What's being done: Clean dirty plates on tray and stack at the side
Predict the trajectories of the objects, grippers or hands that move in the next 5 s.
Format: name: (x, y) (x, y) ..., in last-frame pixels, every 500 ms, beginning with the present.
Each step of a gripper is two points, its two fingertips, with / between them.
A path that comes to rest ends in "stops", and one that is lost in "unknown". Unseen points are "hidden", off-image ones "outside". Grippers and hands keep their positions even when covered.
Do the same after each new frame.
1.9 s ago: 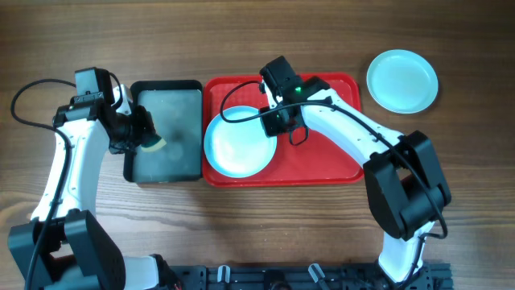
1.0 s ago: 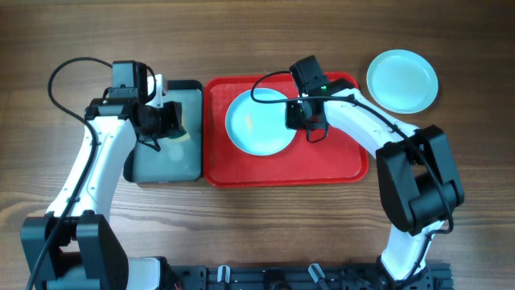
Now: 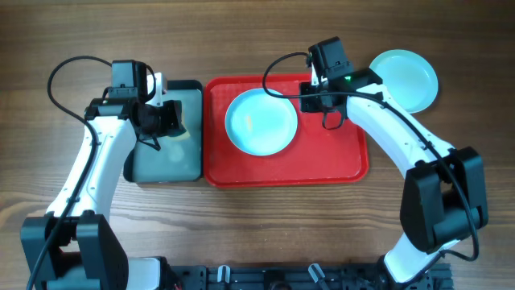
light blue plate: (261, 122) (261, 122) (261, 122) (260, 121) (259, 121) (257, 121) (257, 121) (256, 121) (253, 122) (249, 124) (245, 126)
green and yellow sponge: (178, 127) (178, 127) (178, 128) (178, 128) (178, 127) (183, 123) (212, 109) (232, 105) (231, 109) (228, 117) (226, 124)
robot's left gripper: (176, 123)/(176, 123) (176, 124)/(176, 123) (176, 125)/(176, 125) (176, 125)/(176, 125) (176, 125)/(176, 125) (177, 120)/(177, 120) (217, 104)/(217, 104) (229, 106)/(229, 106) (230, 107)/(230, 107) (230, 109)/(230, 109) (225, 125)/(225, 125)
robot's right gripper: (308, 99)/(314, 98) (388, 100)/(389, 100) (373, 132)/(373, 132) (365, 137)/(366, 137) (344, 101)/(356, 103) (294, 114)/(304, 113) (287, 118)/(294, 117) (285, 118)/(290, 118) (285, 114)/(291, 114) (286, 121)/(286, 121) (275, 126)/(276, 126)

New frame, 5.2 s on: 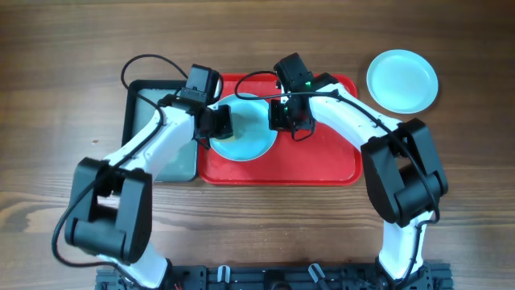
green and yellow sponge: (224, 127) (225, 125) (228, 122) (241, 121) (253, 120) (249, 123) (241, 126) (233, 130) (214, 114) (193, 94) (162, 124)
robot's left gripper: (224, 128)/(224, 128) (249, 132)/(249, 132) (221, 126)/(221, 126) (226, 132)/(226, 132) (255, 126)/(255, 126) (233, 128)/(233, 128) (237, 119)/(237, 119) (230, 128)/(230, 128) (260, 119)/(260, 119) (232, 62)/(233, 62) (148, 126)/(148, 125)

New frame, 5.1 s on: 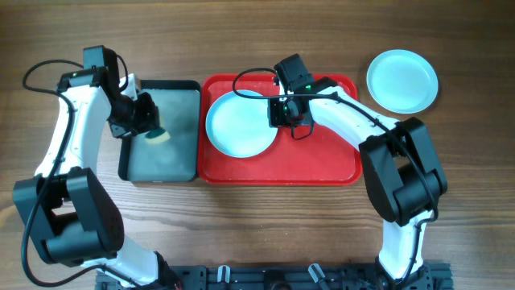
light blue plate: (242, 124) (227, 60) (163, 70) (150, 55) (149, 53) (200, 64) (342, 46) (399, 71) (403, 81) stops
green and yellow sponge: (155, 132) (146, 122) (146, 126) (146, 124) (146, 123) (146, 122) (167, 104) (176, 116) stops
robot's left gripper: (154, 127)/(155, 127) (144, 116)/(145, 115) (144, 121)/(145, 120) (144, 119)/(145, 118) (144, 117)/(144, 117) (143, 115)/(144, 115) (165, 103)/(165, 103) (172, 116)/(181, 116) (143, 79)/(182, 81) stops
robot's right gripper: (274, 120)/(275, 120) (264, 48)/(265, 48) (184, 46)/(185, 46) (170, 37)/(170, 37) (172, 36)/(172, 36) (234, 44)/(234, 44) (387, 45)/(387, 45) (434, 79)/(436, 80) (412, 91)/(446, 108) (388, 83)/(420, 94) (404, 51)/(443, 61)

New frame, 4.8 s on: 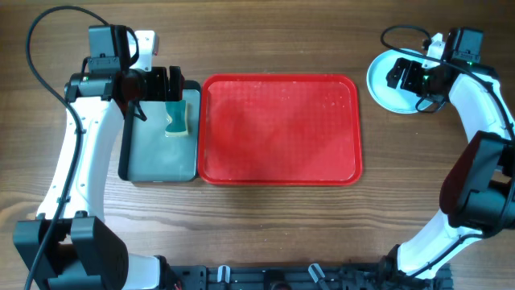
robot's left gripper: (143, 80)/(183, 82) (143, 80)/(183, 82) (143, 80)/(183, 82) (143, 80)/(183, 82) (143, 80)/(183, 82) (142, 79)/(182, 81) (57, 183)/(127, 184) (102, 148)/(161, 156) (128, 140)/(178, 149) (133, 152)/(178, 155) (133, 152)/(178, 155)
robot's right gripper: (389, 76)/(422, 88) (429, 47)/(495, 40) (407, 165)/(476, 147) (358, 151)/(404, 138) (366, 149)/(411, 145) stops

